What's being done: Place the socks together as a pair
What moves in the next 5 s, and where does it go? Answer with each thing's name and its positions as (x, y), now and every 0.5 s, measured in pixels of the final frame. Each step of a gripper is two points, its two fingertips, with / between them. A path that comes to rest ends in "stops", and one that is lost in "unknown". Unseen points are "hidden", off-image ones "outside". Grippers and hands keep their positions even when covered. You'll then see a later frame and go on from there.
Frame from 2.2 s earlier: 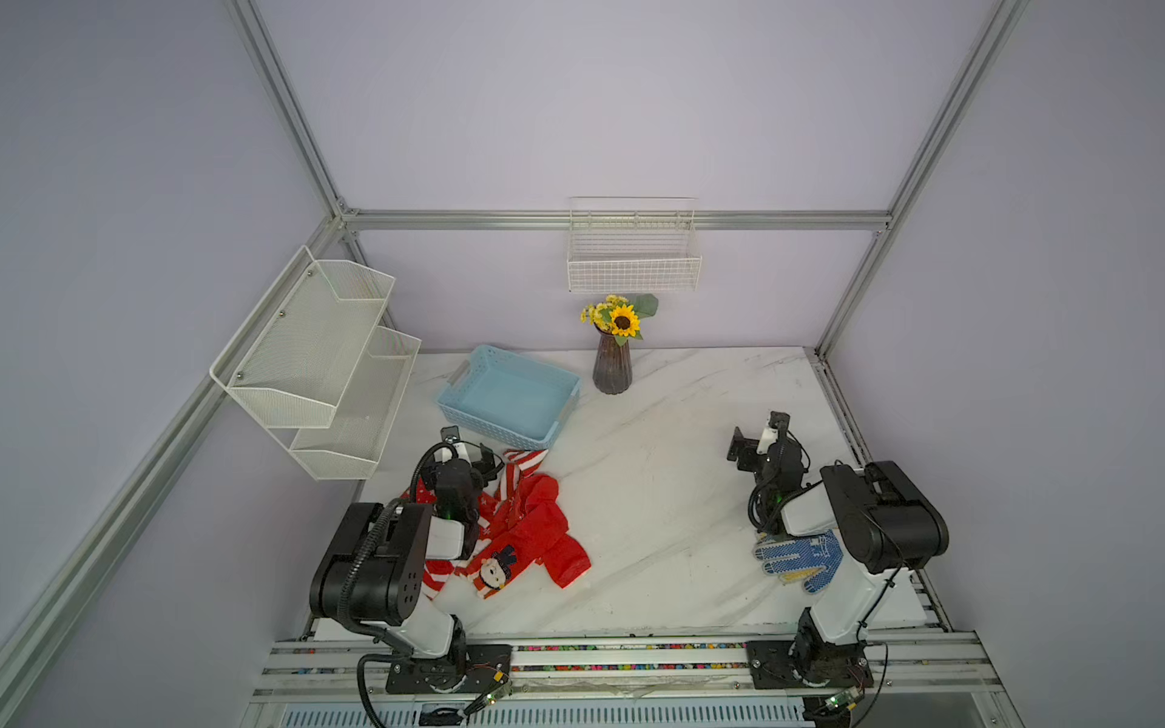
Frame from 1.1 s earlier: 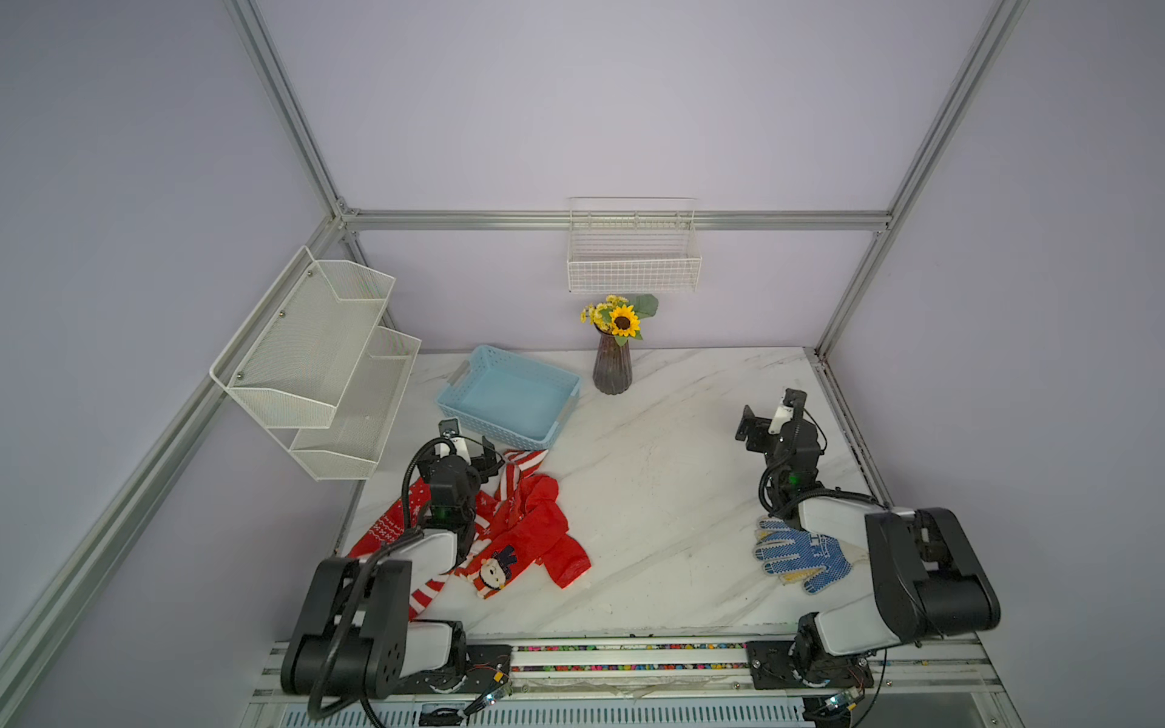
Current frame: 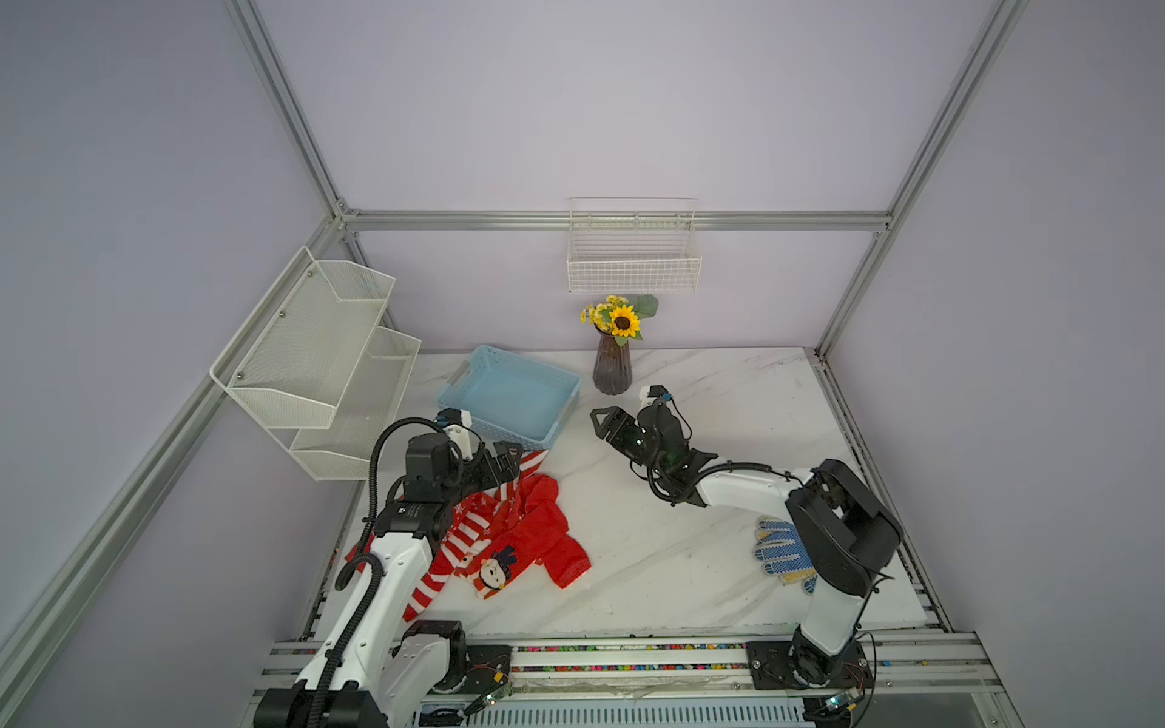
light blue plastic basket: (510, 397) (510, 397) (510, 397) (510, 397) (511, 398) (518, 405) (540, 412) (569, 416) (600, 418) (615, 421) (615, 422)
robot's left gripper: (483, 459)/(521, 447) (491, 468)/(527, 454) (494, 471)/(528, 457) (494, 471)/(528, 457) (494, 473)/(528, 459) (493, 475)/(528, 461) (494, 475)/(528, 461) (493, 475)/(528, 461) (500, 477)/(534, 462) (493, 481)/(529, 463) (489, 482)/(524, 462)
robot's right gripper: (592, 412)/(611, 426) (571, 417)/(581, 428) (557, 410)/(564, 418) (555, 410)/(559, 416) (557, 411)/(559, 414) (565, 418)/(568, 421) (589, 422)/(592, 425) (623, 415)/(625, 419) (662, 408)/(665, 412) (681, 406)/(693, 419) (630, 448)/(647, 452)

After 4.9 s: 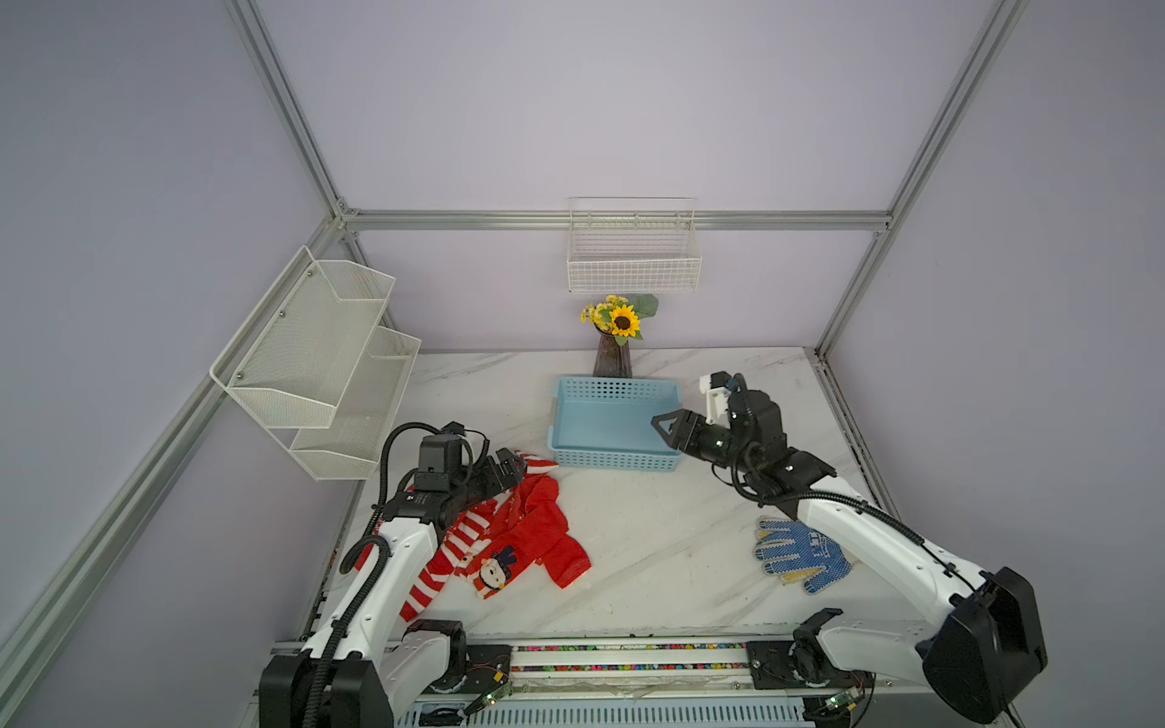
red snowman sock: (553, 544) (553, 544) (553, 544) (553, 544) (550, 533) (568, 510) (639, 502) (638, 505) (613, 512) stops
robot's left gripper: (486, 482)/(522, 462) (501, 498)/(533, 476) (507, 513)/(540, 490) (505, 518)/(539, 495) (506, 520)/(540, 498) (497, 504)/(531, 480) (532, 494)/(570, 478) (534, 485)/(573, 471) (529, 496)/(567, 483) (559, 518)/(586, 512) (566, 509)/(586, 506)
robot's right gripper: (653, 421)/(669, 428) (585, 538)/(605, 537) (582, 569)/(602, 569) (576, 571)/(585, 571) (562, 538)/(562, 538) (571, 496)/(571, 496) (649, 492)/(650, 492) (619, 499)/(620, 500) (605, 489)/(635, 490) (652, 513)/(681, 517) (646, 505)/(672, 508)

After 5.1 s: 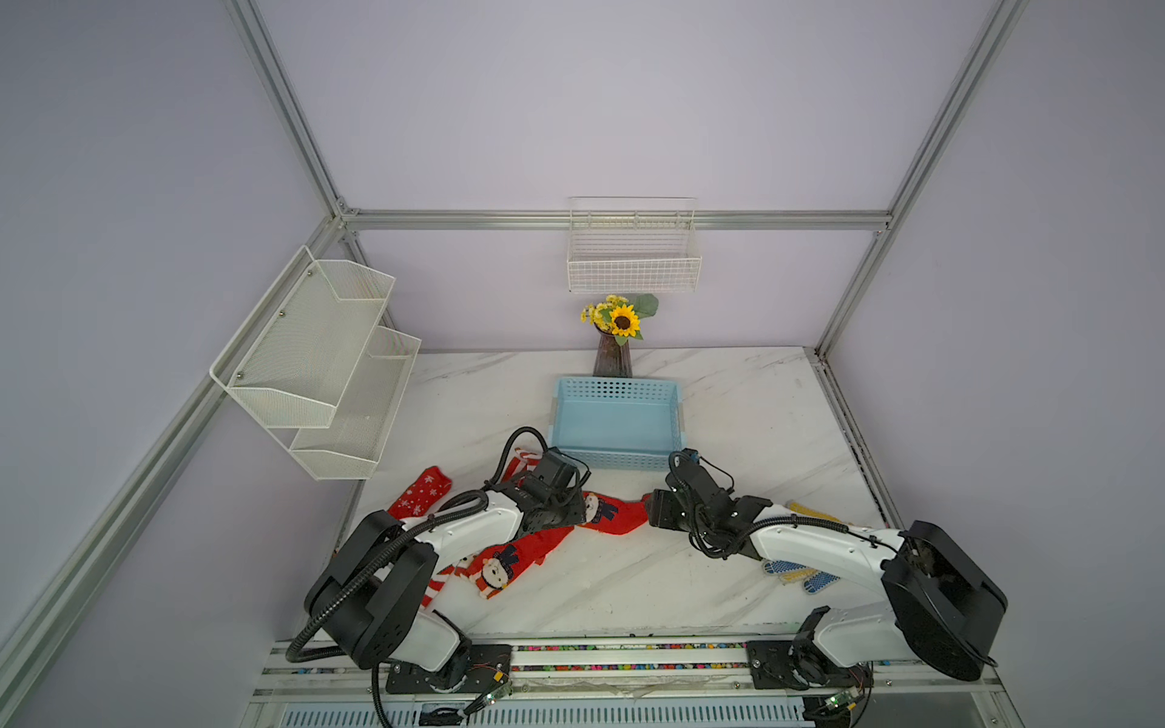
red snowman sock: (615, 513) (617, 513) (622, 515) (630, 518) (638, 521) stops
robot's left gripper: (566, 511)/(586, 507) (573, 505)/(584, 503) (585, 505)/(585, 505) (627, 518)/(627, 517) (588, 514)/(588, 514) (584, 525)/(584, 525) (577, 534)/(577, 534) (579, 534)/(580, 534) (580, 528)/(596, 525) (546, 500)/(569, 495) (488, 518)/(531, 498)
robot's right gripper: (647, 504)/(670, 508) (651, 504)/(665, 507) (660, 503)/(661, 503) (688, 510)/(689, 511) (663, 506)/(688, 511) (678, 516)/(695, 522) (667, 512)/(673, 514) (674, 515)/(679, 518) (681, 519)/(688, 522) (639, 495)/(647, 498) (565, 523)/(571, 522)

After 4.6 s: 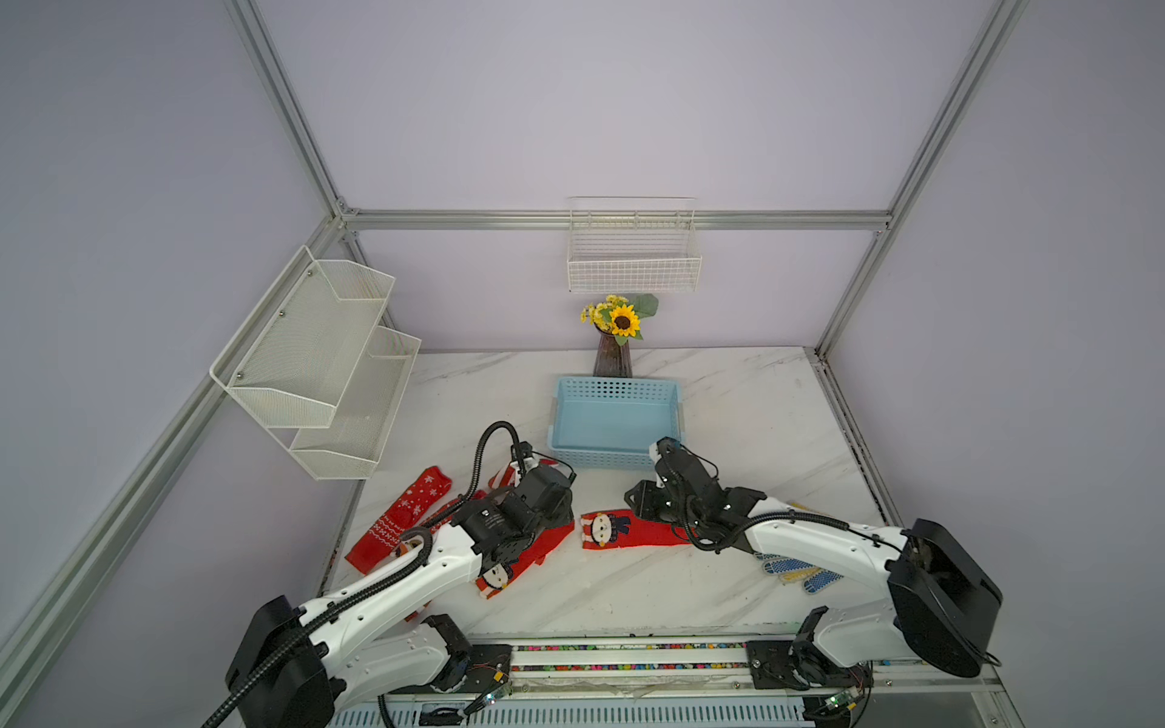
red snowman sock: (521, 550) (521, 550) (521, 550) (521, 550) (540, 538) (558, 527) (573, 524) (575, 525) (578, 525) (586, 522) (606, 519)
robot's left gripper: (536, 501)/(565, 494) (485, 520)/(527, 498) (482, 531)/(522, 505) (481, 534)/(520, 506) (476, 540)/(517, 514) (482, 518)/(522, 496) (513, 521)/(542, 506) (535, 549)/(557, 538) (540, 561)/(556, 552) (551, 559)/(552, 558) (562, 538)/(563, 538)
robot's right gripper: (624, 498)/(632, 500) (564, 523)/(570, 523) (557, 514)/(569, 513) (562, 516)/(568, 515) (559, 520)/(559, 520) (566, 484)/(566, 484) (606, 491)/(607, 491) (611, 495)/(611, 495) (611, 495)/(611, 495) (620, 494)/(620, 494) (648, 496)/(648, 496)

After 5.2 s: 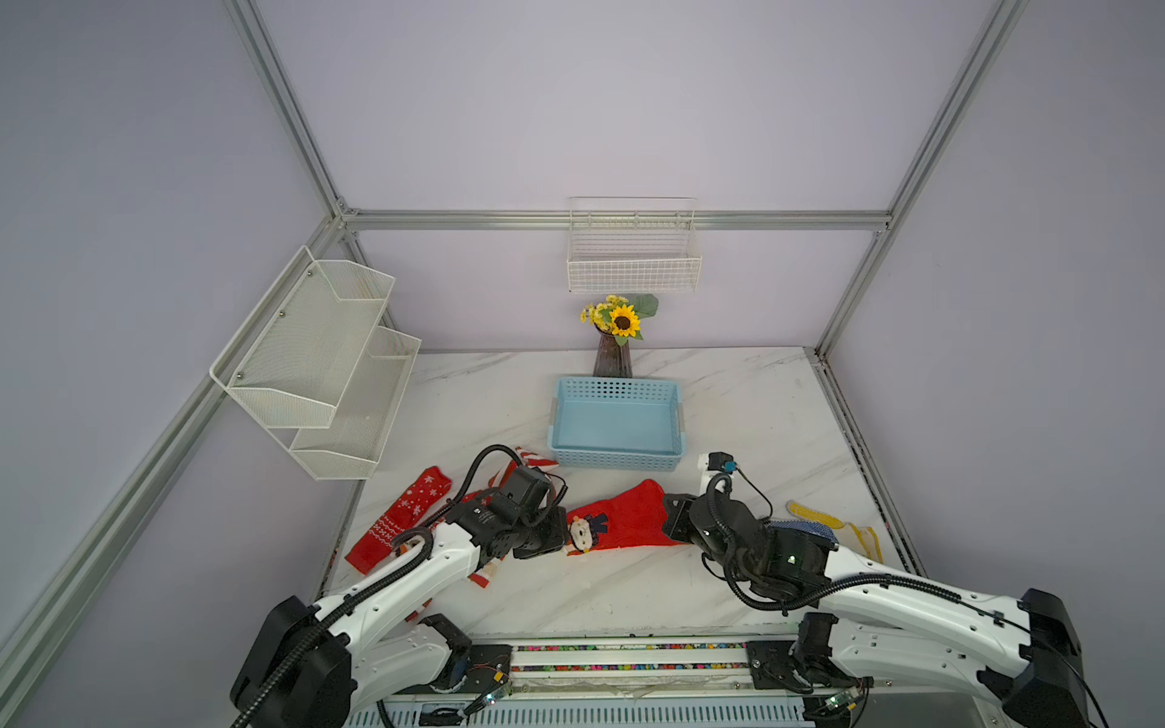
red snowman sock: (615, 519) (633, 522) (640, 524) (641, 524) (641, 524) (641, 524) (641, 524) (641, 524) (641, 524) (646, 523) (651, 522)
robot's left gripper: (568, 537)/(568, 536) (585, 525)/(586, 525) (587, 531)/(587, 531) (587, 529)/(588, 529) (590, 524)/(590, 523) (589, 528)/(589, 528) (578, 529)/(602, 522) (579, 524)/(604, 517) (579, 526)/(603, 519) (579, 528)/(604, 521) (587, 542)/(609, 537)
robot's right gripper: (664, 499)/(665, 499) (689, 516)/(689, 516) (690, 520)/(690, 520) (691, 523)/(691, 523) (696, 525)/(697, 525) (694, 526)/(694, 526) (690, 519)/(707, 525) (686, 519)/(703, 527) (686, 519)/(700, 524) (702, 520)/(702, 520) (707, 521)/(707, 521)

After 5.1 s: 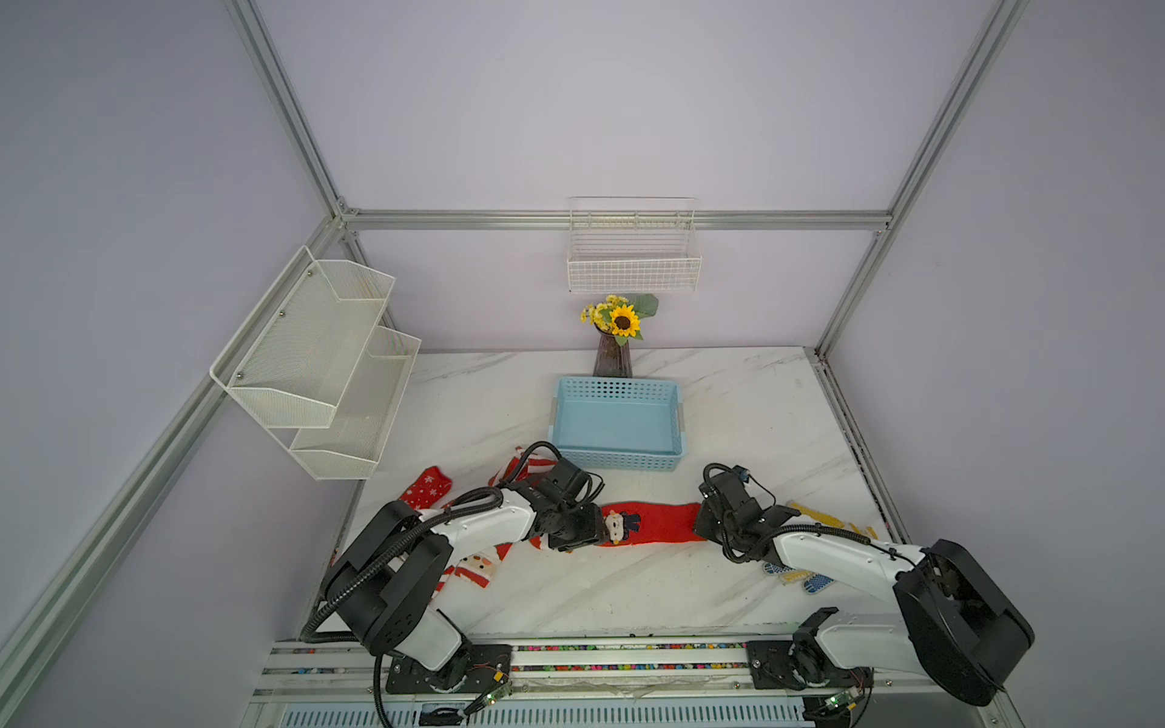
red snowman sock: (652, 526) (653, 526) (652, 506) (638, 465) (621, 421) (618, 421) (618, 429) stops
red snowman sock: (652, 522) (653, 522) (652, 503) (638, 462) (621, 419) (618, 419) (618, 426) stops
robot's left gripper: (588, 542)/(609, 536) (597, 531)/(612, 527) (603, 516)/(604, 516) (595, 429)/(595, 430) (570, 410)/(571, 410) (556, 413)/(588, 413) (540, 397)/(578, 393) (532, 467)/(565, 458) (517, 506)/(550, 494) (547, 448)/(568, 441) (578, 424)/(592, 422)
robot's right gripper: (707, 521)/(707, 521) (708, 523)/(708, 523) (701, 494)/(702, 494) (687, 427)/(687, 427) (659, 403)/(659, 403) (648, 405)/(671, 415) (675, 375)/(696, 384) (664, 434)/(679, 439) (593, 527)/(611, 526) (634, 449)/(650, 452) (654, 409)/(668, 414)

